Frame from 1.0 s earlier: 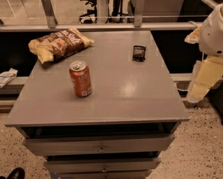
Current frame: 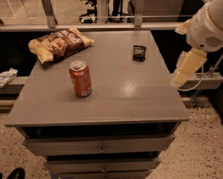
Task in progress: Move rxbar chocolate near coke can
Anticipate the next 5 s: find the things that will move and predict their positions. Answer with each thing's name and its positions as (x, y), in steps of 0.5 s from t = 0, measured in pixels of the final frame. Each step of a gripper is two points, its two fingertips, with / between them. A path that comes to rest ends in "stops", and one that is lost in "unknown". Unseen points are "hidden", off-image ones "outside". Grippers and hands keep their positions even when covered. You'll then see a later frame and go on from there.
robot gripper: (174, 86)/(176, 31) (154, 72)/(163, 27) (136, 65)/(149, 31) (129, 64)/(144, 35) (129, 62)/(143, 40) (130, 60)/(140, 47) (134, 57)/(136, 51) (134, 53)/(135, 50) (131, 47)/(130, 44) (132, 48)/(129, 44) (134, 51)/(136, 43)

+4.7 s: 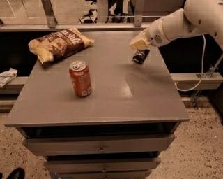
black rxbar chocolate: (141, 56) (141, 56) (141, 56) (141, 56) (141, 56) (142, 54) (144, 53) (140, 53) (127, 56) (115, 62) (109, 71)
robot gripper: (132, 48)/(130, 44) (135, 53)/(139, 42) (137, 61)/(153, 37) (137, 65)/(156, 37) (137, 63)/(152, 42) (138, 58)/(145, 49) (141, 55)/(143, 51) (138, 54)/(138, 51) (127, 56)/(127, 53) (115, 62)/(115, 59) (110, 70)/(110, 65)

